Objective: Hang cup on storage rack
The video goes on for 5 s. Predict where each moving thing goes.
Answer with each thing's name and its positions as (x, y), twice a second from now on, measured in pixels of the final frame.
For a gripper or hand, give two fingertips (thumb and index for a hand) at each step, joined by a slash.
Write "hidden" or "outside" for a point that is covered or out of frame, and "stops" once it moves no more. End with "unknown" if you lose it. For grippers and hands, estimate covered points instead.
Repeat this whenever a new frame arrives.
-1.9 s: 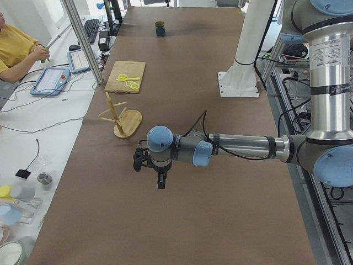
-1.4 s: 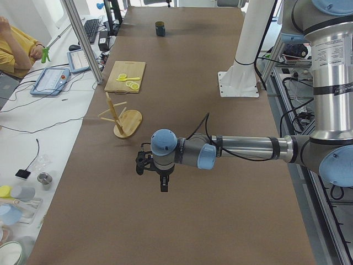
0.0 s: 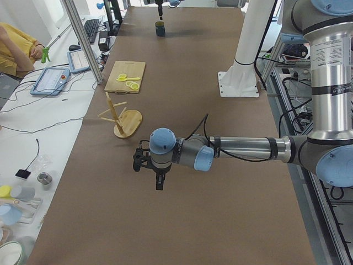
dark blue mug: (160, 29) (160, 29) (160, 29) (159, 32) (158, 40) (166, 60) (169, 70) (171, 76) (171, 79) stops
robot's left gripper: (160, 185)/(162, 166) (160, 185)/(162, 166) (160, 185)/(162, 166) (160, 185)/(162, 166) (160, 185)/(162, 166) (156, 184)/(159, 165) (152, 181)/(156, 162) (151, 180)/(155, 161) (149, 172)/(153, 154) (152, 152)/(155, 135) (155, 121)/(160, 107)
robot's right gripper: (159, 23)/(160, 18) (159, 26)/(159, 22) (159, 26)/(159, 25) (156, 27)/(156, 27) (159, 40)/(159, 40) (166, 59)/(166, 58) (169, 70)/(170, 69) (171, 74)/(172, 74) (171, 75)/(173, 72) (165, 62)/(169, 59) (162, 50)/(165, 46)

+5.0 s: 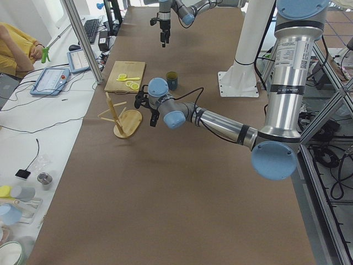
robot's left gripper: (154, 122)/(159, 108) (161, 104)/(168, 93) (162, 95)/(171, 85) (159, 92)/(170, 85) (159, 92)/(171, 86) (162, 88)/(174, 84) (166, 88)/(178, 85) (167, 89)/(179, 86) (168, 89)/(178, 86) (170, 89)/(177, 87) (171, 90)/(177, 88)
robot's right gripper: (162, 51)/(165, 47) (160, 46)/(162, 41) (158, 40)/(161, 35) (158, 37)/(160, 32) stops

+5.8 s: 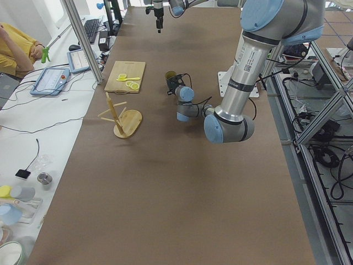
dark blue mug: (172, 79) (159, 73) (146, 70) (136, 72) (126, 75) (118, 78) (110, 82) (107, 86) (110, 90) (113, 93) (116, 96)
hand on the left: (2, 28)/(0, 25) (2, 28)/(0, 25) outside outside outside outside outside outside outside outside (47, 52)/(50, 55)
robot's left gripper: (171, 87)/(173, 85) (163, 80)/(164, 77) (154, 75)/(155, 72) (147, 76)/(147, 73) (135, 74)/(134, 72) (125, 74)/(123, 72) (118, 77)/(116, 75) (116, 82)/(114, 80) (120, 83)/(118, 81) (124, 87)/(121, 86) (126, 92)/(124, 91)

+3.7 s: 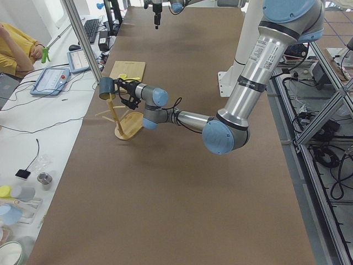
dark blue mug: (108, 88) (111, 91) (115, 94) (116, 96) (115, 97) stops
robot's left gripper: (118, 84)/(116, 82) (122, 84)/(119, 82) (125, 90)/(122, 88) (126, 93)/(124, 91) (127, 93)/(124, 91) (127, 94)/(123, 91) (130, 97)/(118, 89) (130, 110)/(118, 98) (136, 134)/(131, 118) (133, 166)/(136, 147) (122, 185)/(130, 168)
robot's right gripper: (156, 32)/(157, 28) (156, 32)/(157, 28) (156, 32)/(158, 28) (156, 32)/(158, 28) (156, 32)/(158, 28) (156, 32)/(158, 28) (156, 32)/(158, 28) (156, 32)/(158, 28) (155, 30)/(157, 26) (154, 23)/(156, 19) (156, 18)/(157, 13)

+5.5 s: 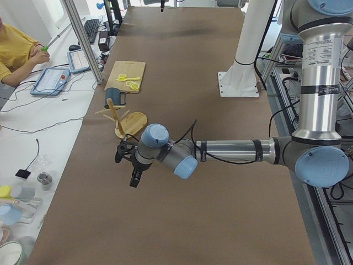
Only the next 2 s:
robot's left gripper: (132, 184)/(137, 166) (147, 177)/(150, 159) (153, 173)/(158, 156) stops
robot's right gripper: (161, 15)/(162, 10) (164, 14)/(165, 9) (168, 13)/(168, 8) stops

